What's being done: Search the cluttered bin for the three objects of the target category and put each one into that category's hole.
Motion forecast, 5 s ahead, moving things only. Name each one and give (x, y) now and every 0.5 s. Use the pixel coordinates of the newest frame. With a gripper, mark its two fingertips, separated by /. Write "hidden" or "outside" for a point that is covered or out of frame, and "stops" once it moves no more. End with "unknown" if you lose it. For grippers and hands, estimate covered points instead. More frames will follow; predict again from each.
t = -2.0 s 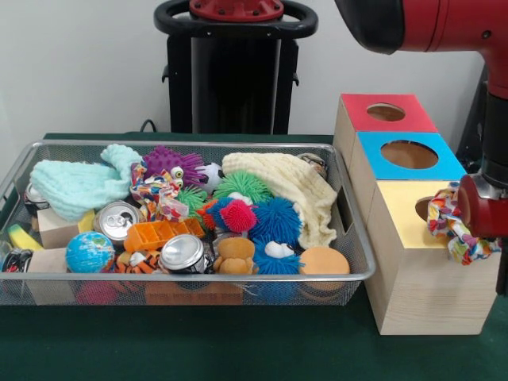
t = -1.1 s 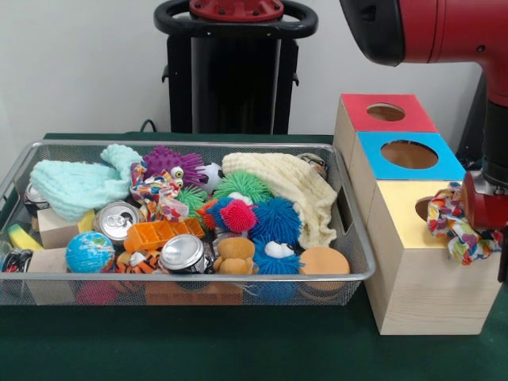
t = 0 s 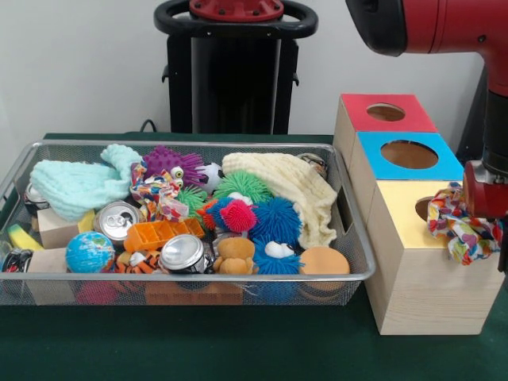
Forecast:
crumpled multicolored paper: (464, 223) (463, 222) (465, 219) (466, 224) (468, 227) (471, 226) (473, 225) (476, 225) (466, 219) (460, 215) (460, 215)
gripper: outside (503, 256)/(503, 256) (502, 248)/(502, 248) outside (501, 253)/(501, 253) (505, 250)/(505, 250) outside outside outside (499, 224)/(499, 224) (498, 224)/(498, 224)

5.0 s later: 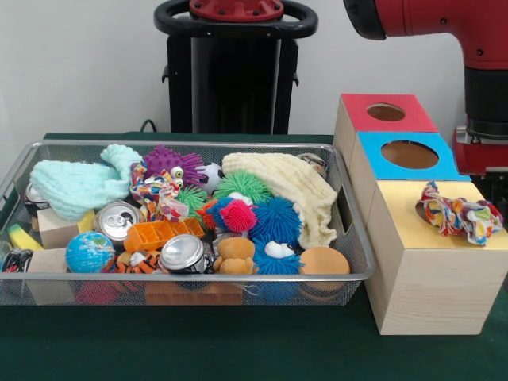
gripper: (498, 224)/(498, 224) (502, 222)/(502, 222) outside (504, 166)/(504, 166) (475, 72)/(475, 72) (439, 76)/(439, 76) (440, 172)/(440, 172) (461, 223)/(461, 223) (478, 247)/(478, 247) (478, 271)/(478, 271) (491, 259)/(491, 259)

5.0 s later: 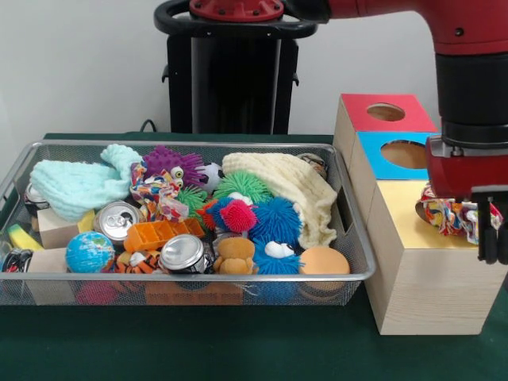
gripper: (490, 260)/(490, 260) outside outside outside outside outside outside outside (464, 293)/(464, 293) (457, 313)/(457, 313) (493, 293)/(493, 293)

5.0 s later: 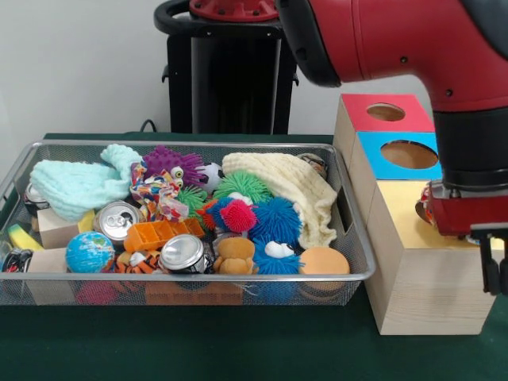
gripper: (491, 295)/(491, 295) outside outside (503, 256)/(503, 256) (505, 244)/(505, 244) outside outside outside (500, 232)/(500, 232) (458, 257)/(458, 257) (470, 268)/(470, 268)

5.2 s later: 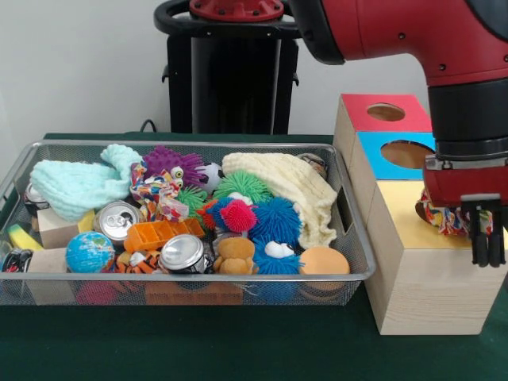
crumpled multicolored paper: (460, 215) (457, 210) (451, 208) (450, 209) (452, 209) (452, 209) (450, 206) (451, 197) (456, 203) stops
gripper: (483, 262)/(483, 262) (493, 252)/(493, 252) (483, 255)/(483, 255) (483, 261)/(483, 261) (485, 262)/(485, 262) (487, 264)/(487, 264) (492, 237)/(492, 237) (489, 159)/(489, 159) (486, 111)/(486, 111) (484, 100)/(484, 100) (449, 151)/(449, 151)

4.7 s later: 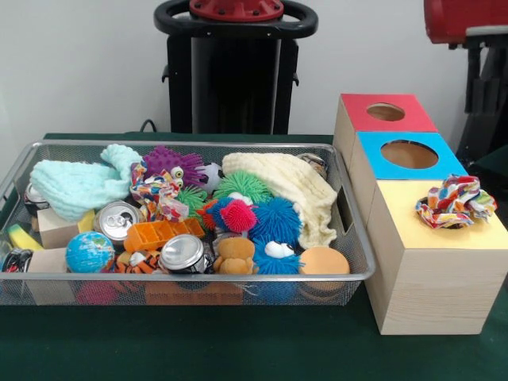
gripper: (474, 113)/(474, 113) (442, 165)/(442, 165) (457, 167)/(457, 167) (485, 159)/(485, 159) (480, 169)/(480, 169) (473, 183)/(473, 183) (481, 186)/(481, 186) (501, 185)/(501, 185) outside (490, 225)/(490, 225) (475, 240)/(475, 240)

